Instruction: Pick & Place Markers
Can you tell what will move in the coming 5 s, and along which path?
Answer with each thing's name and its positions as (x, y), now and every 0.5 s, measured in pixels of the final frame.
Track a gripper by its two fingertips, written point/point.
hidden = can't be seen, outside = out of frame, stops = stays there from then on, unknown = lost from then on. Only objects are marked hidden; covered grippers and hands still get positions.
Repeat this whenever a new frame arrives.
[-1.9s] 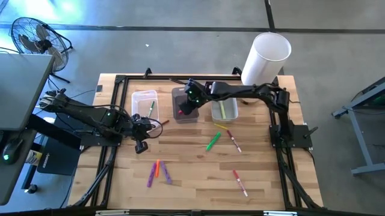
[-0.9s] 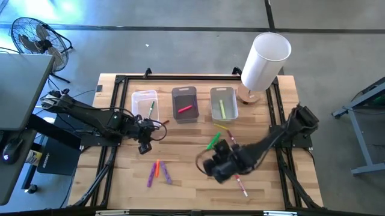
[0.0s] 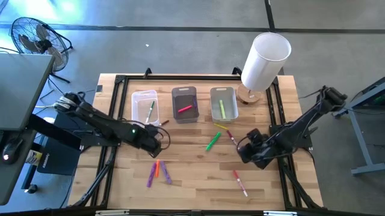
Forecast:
white marker with brown cap: (158, 127) (158, 127) (158, 127) (158, 127) (158, 127) (158, 127) (159, 126) (163, 121) (167, 119) stops
robot's left gripper: (149, 140)/(153, 144) (145, 146)/(149, 149) (142, 140)/(146, 144) (142, 132)/(146, 136) (145, 130)/(148, 134) (146, 131)/(149, 135) (149, 134)/(150, 136) (151, 140)/(151, 140) (161, 161)/(161, 161) (161, 150)/(162, 150) (169, 135)/(174, 135)
robot's right gripper: (242, 148)/(242, 148) (240, 144)/(240, 144) (237, 143)/(237, 143) (235, 142)/(235, 142) (235, 142)/(235, 142) (235, 141)/(235, 141) (236, 142)/(236, 142) (235, 143)/(235, 143) (235, 143)/(235, 143) (235, 144)/(235, 144) (236, 146)/(236, 146)

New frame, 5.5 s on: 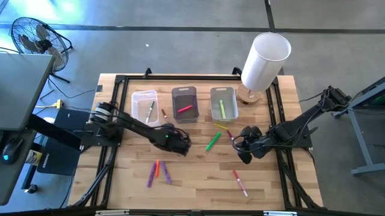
white marker with brown cap: (167, 119) (167, 119) (164, 121) (165, 120) (165, 120) (167, 123) (170, 142) (169, 154) (168, 158) (168, 159) (173, 160)
robot's left gripper: (174, 137)/(178, 136) (170, 134)/(173, 134) (169, 130)/(173, 129) (168, 130)/(172, 129) (166, 129)/(170, 128) (167, 131)/(168, 130) (169, 152)/(170, 152) (167, 167)/(171, 168) (166, 159)/(171, 160) (165, 155)/(170, 157) (169, 159)/(170, 159)

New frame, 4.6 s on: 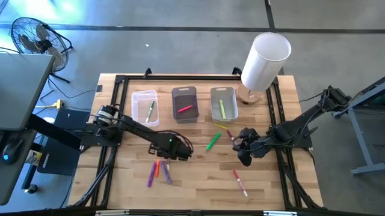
white marker with brown cap: (168, 159) (174, 160) (182, 154) (153, 108) (144, 105) (143, 110) hidden hidden hidden (138, 110) (138, 110)
robot's left gripper: (166, 156)/(171, 158) (169, 159)/(170, 160) (186, 151)/(187, 152) (163, 109)/(164, 109) (145, 104)/(146, 104) (143, 104)/(149, 104) (169, 112)/(170, 113) (167, 132)/(167, 132) (153, 130)/(153, 130) stops
robot's right gripper: (234, 150)/(234, 150) (233, 149)/(233, 149) (231, 146)/(231, 146) (227, 138)/(227, 138) (225, 129)/(225, 129) (224, 129)/(224, 129) (224, 127)/(224, 127) (219, 129)/(219, 129) (211, 140)/(211, 140) (214, 147)/(213, 142) (218, 143)/(215, 138)

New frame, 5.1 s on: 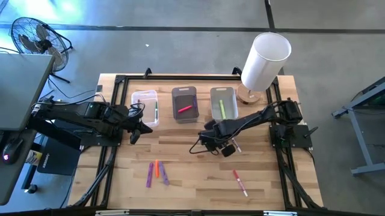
green marker: hidden hidden (202, 130) (212, 102) hidden hidden hidden (222, 110) stops
robot's left gripper: (152, 131)/(152, 131) (154, 129)/(154, 129) (154, 128)/(154, 128) (154, 128)/(154, 128) (154, 125)/(154, 125) (156, 123)/(157, 126) (146, 132)/(148, 133) (141, 149)/(144, 150) (143, 169)/(146, 169) (144, 172)/(150, 173) (145, 177)/(152, 178)
robot's right gripper: (218, 143)/(215, 139) (215, 146)/(214, 145) (204, 140)/(204, 138) (214, 100)/(215, 99) (221, 106)/(224, 105) (221, 106)/(227, 104) (224, 100)/(230, 97) stops

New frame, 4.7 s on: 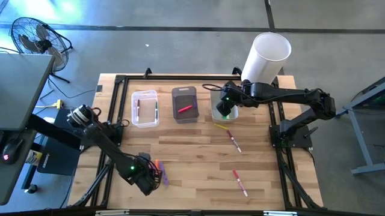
purple marker: hidden hidden (150, 170) (149, 141) (162, 116) (177, 110) (182, 110) (185, 109) (188, 107) (196, 106) (206, 105)
robot's left gripper: (144, 174)/(150, 175) (145, 177)/(151, 179) (144, 181)/(146, 182) (145, 146)/(146, 147) (164, 119)/(164, 121) (183, 115)/(182, 117) (184, 114)/(183, 116) (189, 115)/(189, 117) (190, 111)/(190, 117) (177, 102)/(178, 110) (161, 104)/(163, 110)
robot's right gripper: (226, 99)/(230, 95) (226, 99)/(230, 95) (226, 99)/(230, 95) (220, 106)/(224, 102) (191, 112)/(193, 108) (185, 113)/(186, 109) (186, 107)/(188, 103) (182, 106)/(184, 102) (182, 103)/(183, 102) (194, 90)/(195, 89) (216, 94)/(218, 94)

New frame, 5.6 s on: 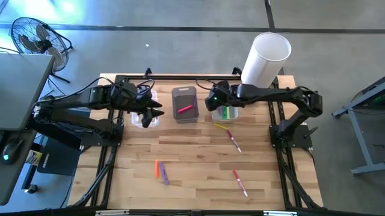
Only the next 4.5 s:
orange marker: (157, 169) (157, 169) (157, 169) (157, 169) hidden hidden hidden hidden hidden (177, 148)
robot's left gripper: (162, 106)/(164, 112) (172, 110)/(173, 117) (163, 127)/(168, 131) (155, 153)/(162, 154) (151, 163)/(158, 165) (152, 171)/(159, 173) (151, 171)/(158, 173) (153, 172)/(154, 173) (157, 164)/(159, 165) (180, 146)/(181, 147)
robot's right gripper: (216, 100)/(221, 98) (213, 108)/(216, 104) (223, 111)/(223, 111) (226, 119)/(226, 119) (230, 135)/(230, 135) (231, 144)/(231, 144) (231, 144)/(231, 144) (231, 144)/(231, 144) (231, 143)/(231, 143) (228, 137)/(228, 137)

